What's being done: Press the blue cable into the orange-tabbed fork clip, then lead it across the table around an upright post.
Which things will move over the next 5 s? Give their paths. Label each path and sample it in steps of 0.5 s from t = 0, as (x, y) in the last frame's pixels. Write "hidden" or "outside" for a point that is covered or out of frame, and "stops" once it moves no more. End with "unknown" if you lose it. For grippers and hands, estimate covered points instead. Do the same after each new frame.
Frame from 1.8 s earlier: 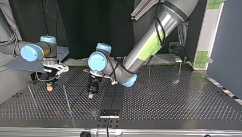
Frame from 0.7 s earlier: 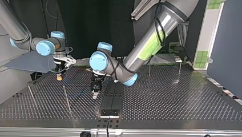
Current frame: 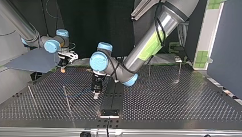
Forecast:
blue cable: (107, 86) (107, 86) (106, 87) (106, 87) (107, 87) (107, 86) (106, 86) (104, 87) (103, 85) (102, 83) (102, 83)
robot's left gripper: (95, 96) (95, 96) (96, 95) (96, 96) (98, 96) (100, 96) (103, 94) (108, 92) (106, 86) (104, 86) (100, 86)
robot's right gripper: (65, 69) (62, 66) (61, 63) (62, 59) (61, 57) stops

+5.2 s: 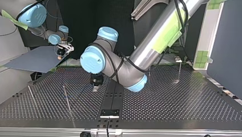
robot's left gripper: (95, 87) (81, 86) (76, 85) (79, 87) (82, 88) (82, 87) (82, 87) (87, 85) (90, 88) (95, 88) (102, 84)

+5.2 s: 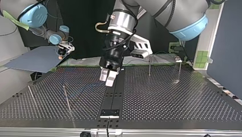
robot's left gripper: (107, 82) (112, 75) (118, 66) (124, 56) (128, 48) (133, 41) (136, 35) (141, 37) (149, 43) (156, 46) (156, 47)

